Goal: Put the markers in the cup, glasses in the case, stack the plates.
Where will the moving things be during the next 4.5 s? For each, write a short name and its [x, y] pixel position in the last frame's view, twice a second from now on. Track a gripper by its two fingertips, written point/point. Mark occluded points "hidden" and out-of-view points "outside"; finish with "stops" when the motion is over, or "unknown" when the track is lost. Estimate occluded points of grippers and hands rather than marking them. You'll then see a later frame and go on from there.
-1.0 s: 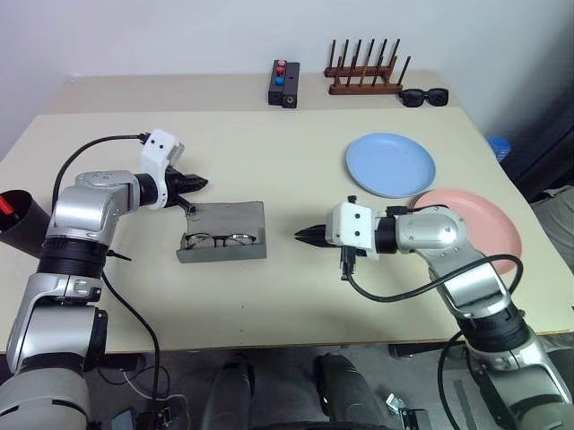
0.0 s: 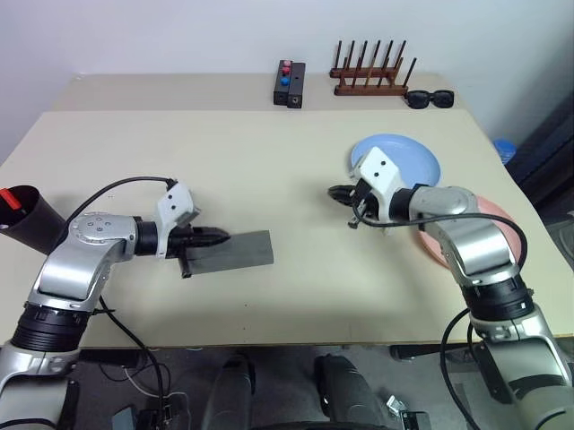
blue plate: [393, 165] [393, 158] [394, 150] [431, 170] [472, 221] [472, 232] stops
crumpled white tissue: [380, 222] [380, 222] [380, 222] [380, 222] [380, 222] [380, 222] [389, 217] [430, 218] [454, 244] [454, 249]
left gripper: [230, 236]/[230, 237] [243, 228]/[244, 230] [258, 237]/[259, 239] [261, 228]/[261, 230] [265, 221]/[265, 223] [263, 233]/[263, 235] [258, 248]/[258, 250] [258, 246]/[258, 248] [234, 231]/[235, 233] [174, 221]/[176, 224]
right gripper: [328, 189]/[327, 193] [356, 177]/[352, 185] [369, 169]/[365, 176] [417, 194]/[412, 202] [452, 231]/[446, 246] [401, 204]/[387, 233] [392, 213]/[388, 219] [443, 201]/[432, 216] [453, 193]/[432, 220] [407, 168]/[390, 191]

